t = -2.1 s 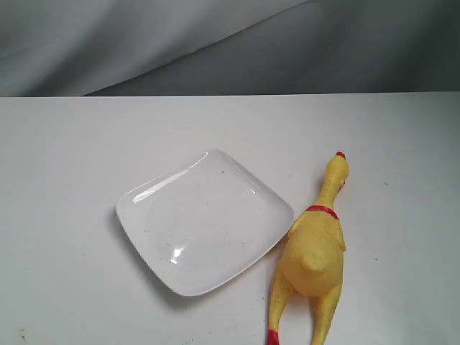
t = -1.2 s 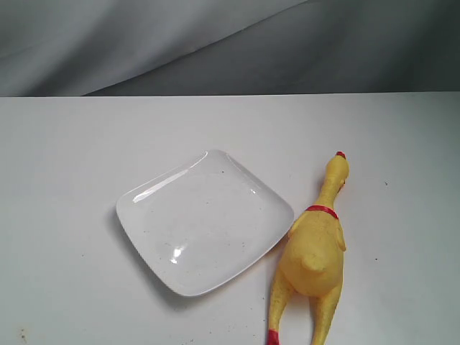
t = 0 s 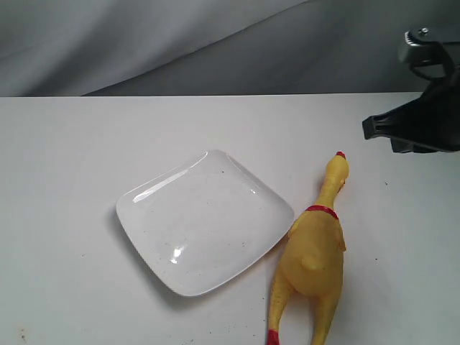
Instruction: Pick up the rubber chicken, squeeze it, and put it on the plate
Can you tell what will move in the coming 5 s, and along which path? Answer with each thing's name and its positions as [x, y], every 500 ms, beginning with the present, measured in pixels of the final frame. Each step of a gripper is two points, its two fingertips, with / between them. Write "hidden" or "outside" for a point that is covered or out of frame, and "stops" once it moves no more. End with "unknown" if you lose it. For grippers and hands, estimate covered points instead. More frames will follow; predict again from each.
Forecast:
yellow rubber chicken: [313, 255] [313, 255] [313, 255] [312, 255] [305, 245] [292, 222] [280, 198] [268, 189] [259, 184] [253, 181] [246, 180]
white square plate: [204, 222] [204, 222] [204, 222] [201, 222] [194, 220] [191, 220] [187, 219] stops
robot's left gripper: outside outside outside outside outside outside outside outside outside outside/[32, 257] [170, 78]/[180, 220]
robot's right gripper: [403, 145]/[403, 145] [386, 197]/[405, 192] [324, 317]/[354, 303] [314, 320]/[352, 310] [346, 296]/[356, 292] [358, 157]/[364, 148] [367, 177]/[372, 168] [365, 205]/[368, 196] [353, 209]/[356, 200] [343, 212]/[346, 203] [331, 216]/[335, 208]

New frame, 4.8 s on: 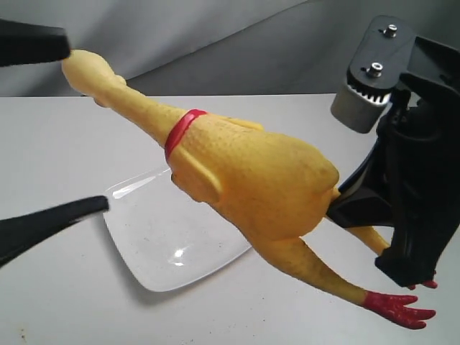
yellow rubber chicken: [249, 180] [242, 181] [244, 190] [249, 193] [249, 194] [250, 194] [245, 190] [249, 191] stops
robot's left gripper: [80, 43]/[112, 198] [218, 102]/[222, 219] [225, 133]/[226, 199] [231, 153]/[232, 205] [230, 149]/[232, 208] [231, 163]/[235, 202] [221, 119]/[236, 227] [228, 159]/[233, 190] [226, 141]/[236, 212] [222, 145]/[231, 186] [227, 154]/[234, 194]
robot's right gripper: [338, 214]/[342, 205] [330, 217]/[333, 208] [333, 217]/[336, 208] [335, 220]/[338, 212] [335, 220]/[338, 212] [337, 224]/[340, 216] stops

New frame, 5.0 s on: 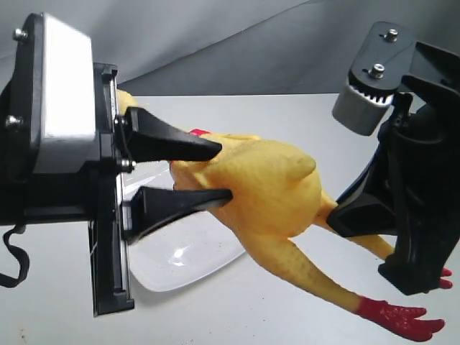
yellow rubber chicken: [250, 191] [201, 131] [201, 193] [202, 202] [202, 206] stops
robot's left gripper: [227, 154]/[234, 194] outside outside stops
robot's right gripper: [337, 224]/[340, 216] [274, 163]/[278, 158] [246, 213]/[249, 209] [249, 233]/[264, 215] outside outside outside outside outside outside outside

